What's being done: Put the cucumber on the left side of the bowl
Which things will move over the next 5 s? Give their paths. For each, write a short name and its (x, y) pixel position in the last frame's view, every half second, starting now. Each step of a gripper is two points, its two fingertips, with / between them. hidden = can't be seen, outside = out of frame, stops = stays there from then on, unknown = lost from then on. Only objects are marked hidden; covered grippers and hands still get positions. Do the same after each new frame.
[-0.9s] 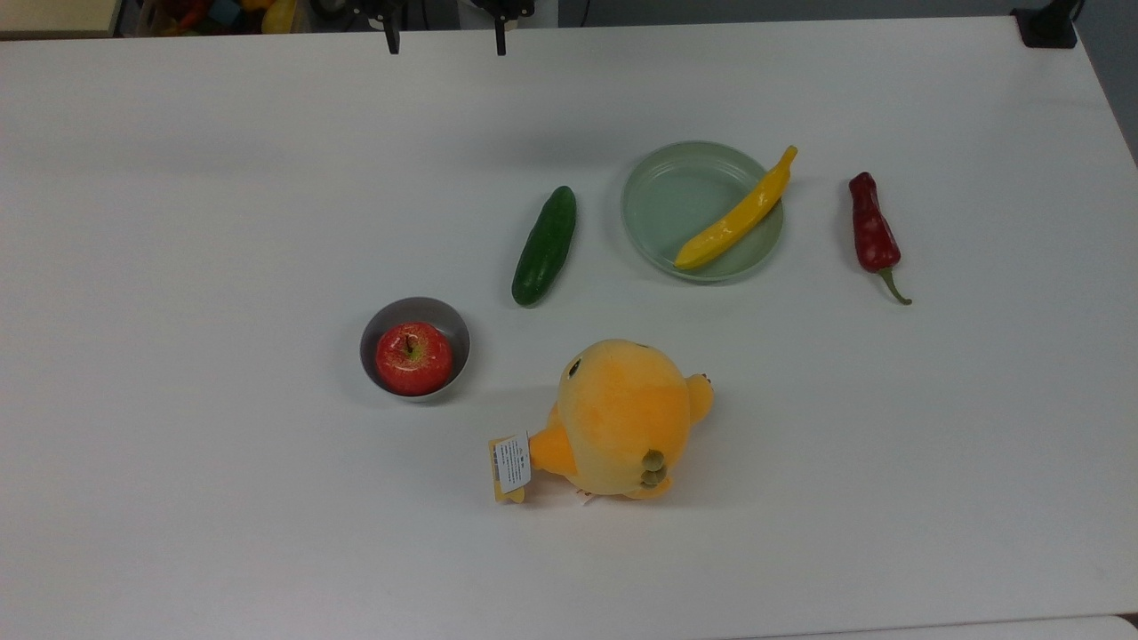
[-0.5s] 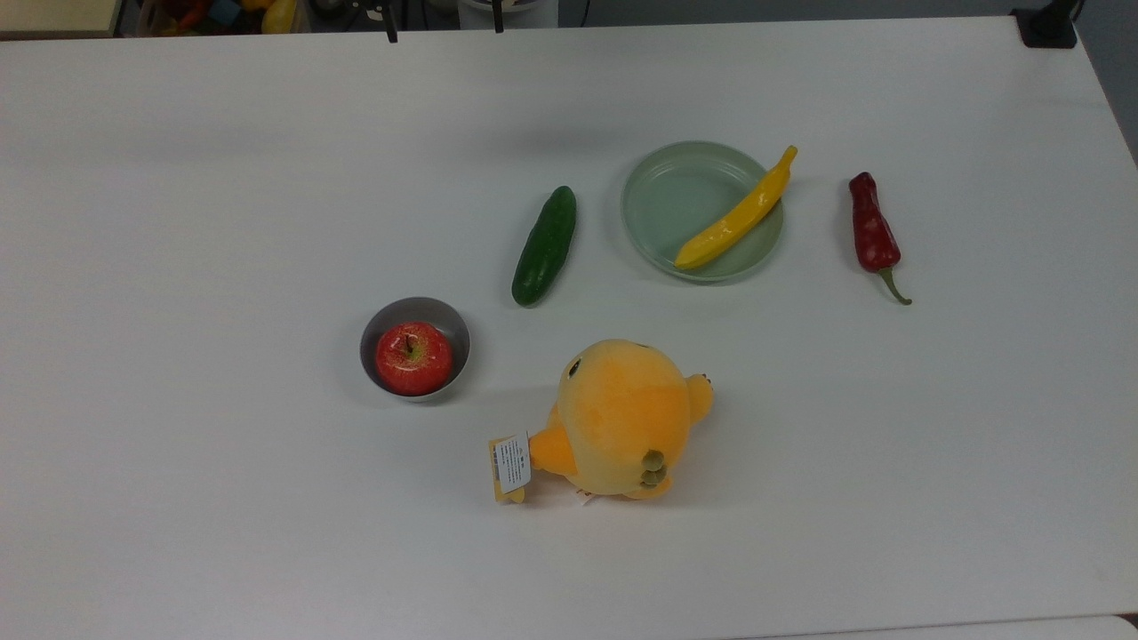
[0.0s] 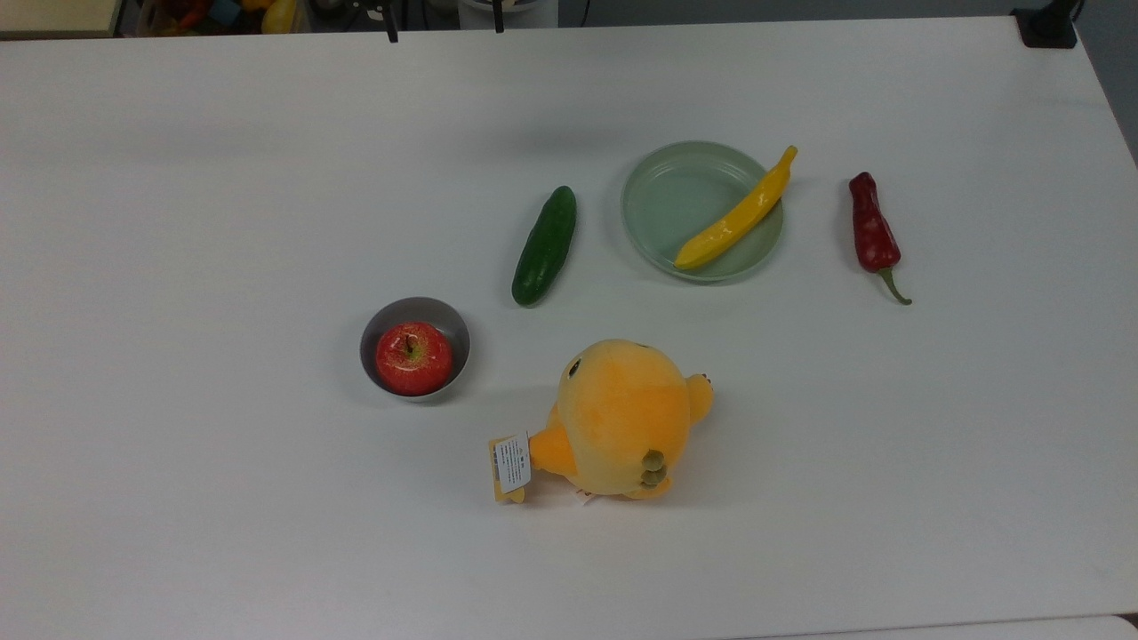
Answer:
green cucumber: (544, 245) (544, 245) (544, 245) (544, 245) (544, 245) (544, 245) (544, 245) (546, 245) (548, 247) (538, 252) (521, 267)
gripper: (402, 47)/(493, 36) (402, 47)/(493, 36) (402, 54)/(493, 43) (446, 112)/(534, 111) (494, 159)/(571, 174) (523, 208)/(593, 228) (524, 219)/(592, 239) (527, 242)/(577, 257) (533, 247)/(569, 256) (529, 254)/(566, 263) (500, 273)/(541, 271)

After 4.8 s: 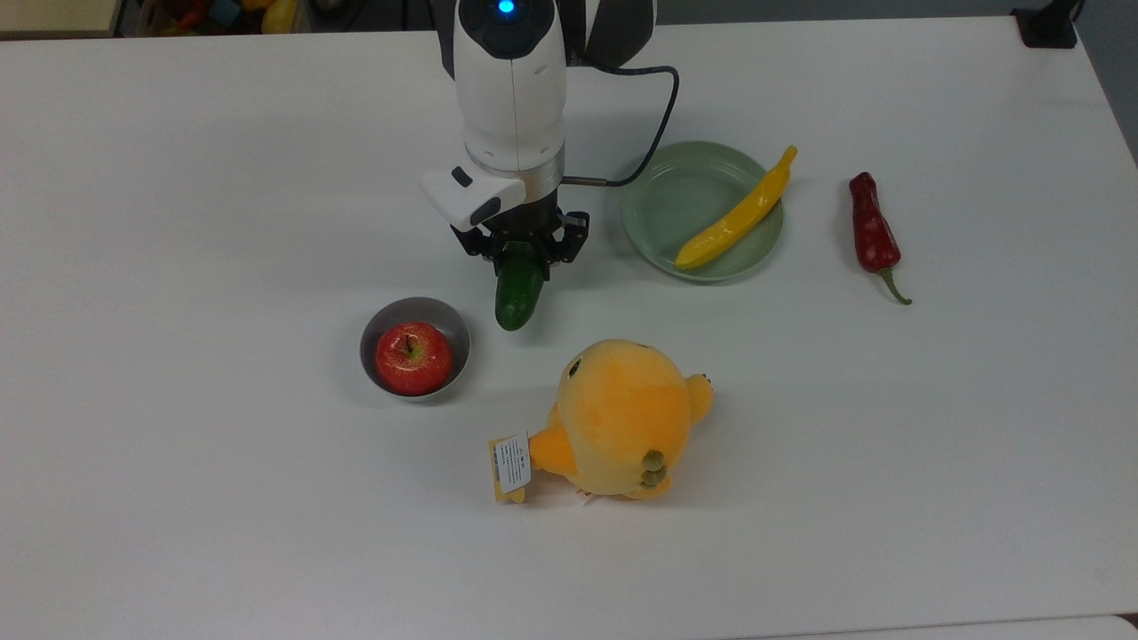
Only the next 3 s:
green cucumber: (523, 261) (518, 280) (513, 297) (509, 314) (505, 331) stops
gripper: (506, 270)/(546, 273) (496, 275)/(537, 272) (495, 315)/(537, 314) (484, 317)/(538, 317) (472, 313)/(549, 313) (467, 266)/(548, 274) (433, 104)/(522, 116)

